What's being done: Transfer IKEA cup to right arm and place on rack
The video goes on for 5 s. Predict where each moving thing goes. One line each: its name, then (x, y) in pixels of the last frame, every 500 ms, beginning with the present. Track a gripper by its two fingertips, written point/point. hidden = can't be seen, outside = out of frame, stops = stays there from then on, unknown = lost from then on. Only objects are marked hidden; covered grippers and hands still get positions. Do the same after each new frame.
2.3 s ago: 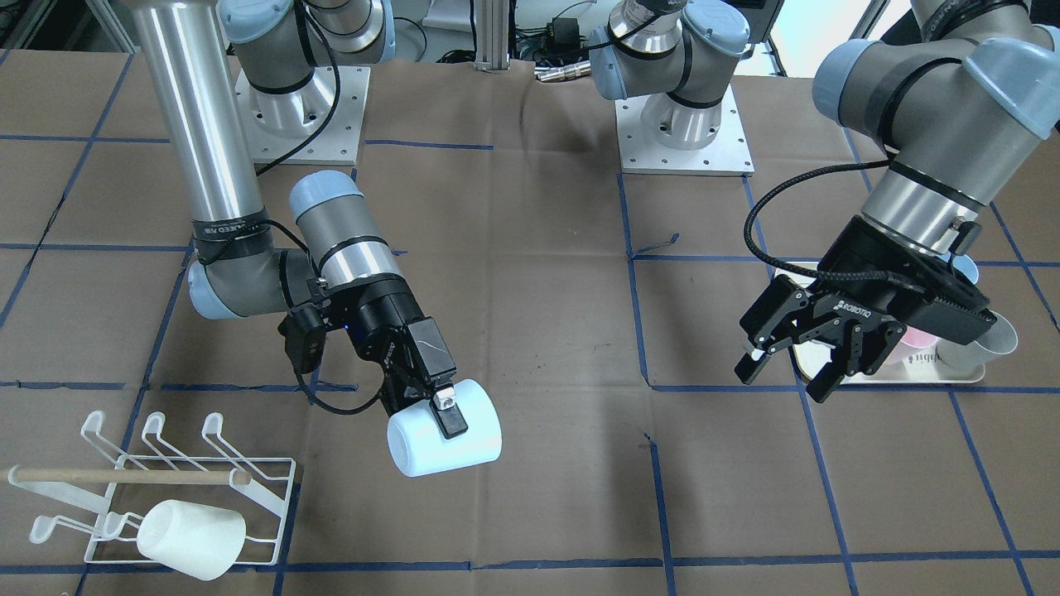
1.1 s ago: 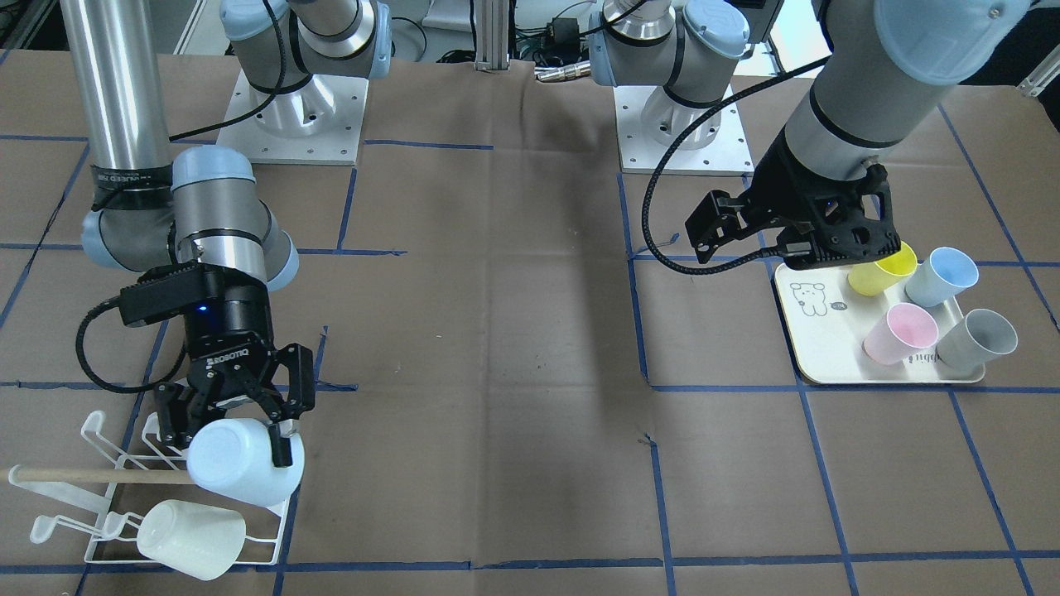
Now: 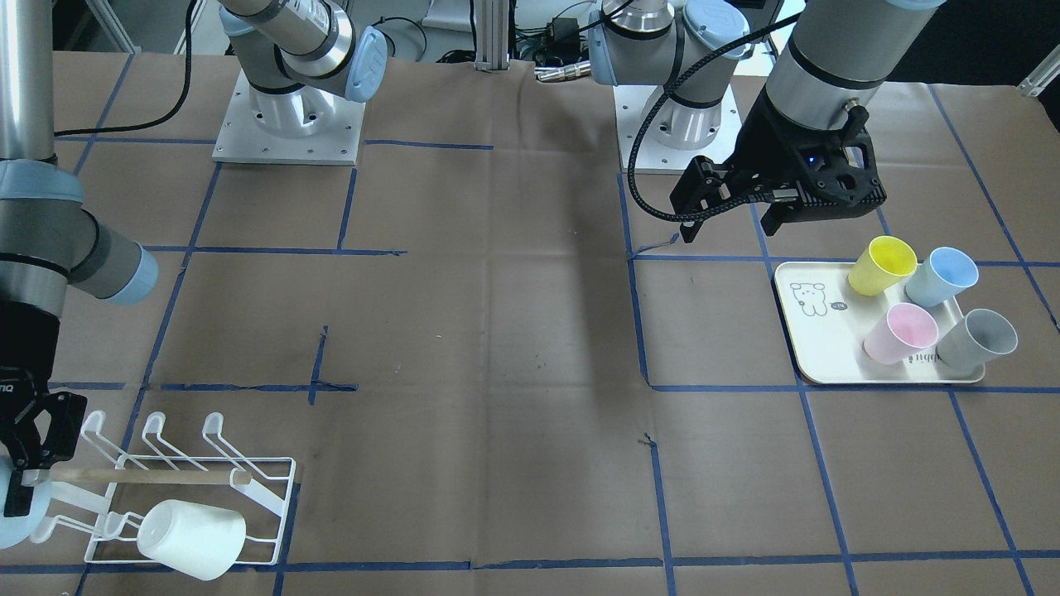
pale blue cup: (0, 505) (0, 527) (7, 536) (18, 534) (30, 533) (33, 533) (45, 533) (59, 533) (73, 533) stops
robot's right gripper: (13, 517)/outside (5, 543)/outside (13, 557)/outside (36, 554)/outside (48, 552)/outside (53, 550)/outside (61, 544)/outside (48, 540)/outside (8, 527)/outside outside (54, 430)/outside

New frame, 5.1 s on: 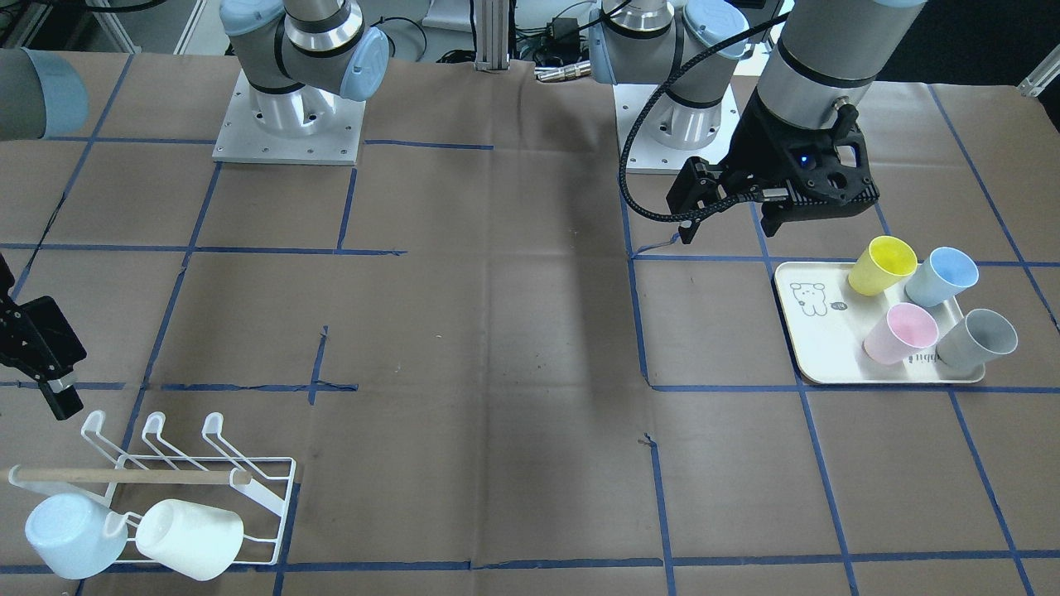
robot's right gripper: (68, 419)/outside (128, 372)/(51, 374) (268, 296)/(195, 303) (315, 227)/(239, 231) (321, 173)/(247, 176) (305, 171)/(227, 169) (330, 179)/(254, 175) (334, 184)/(257, 181) stops

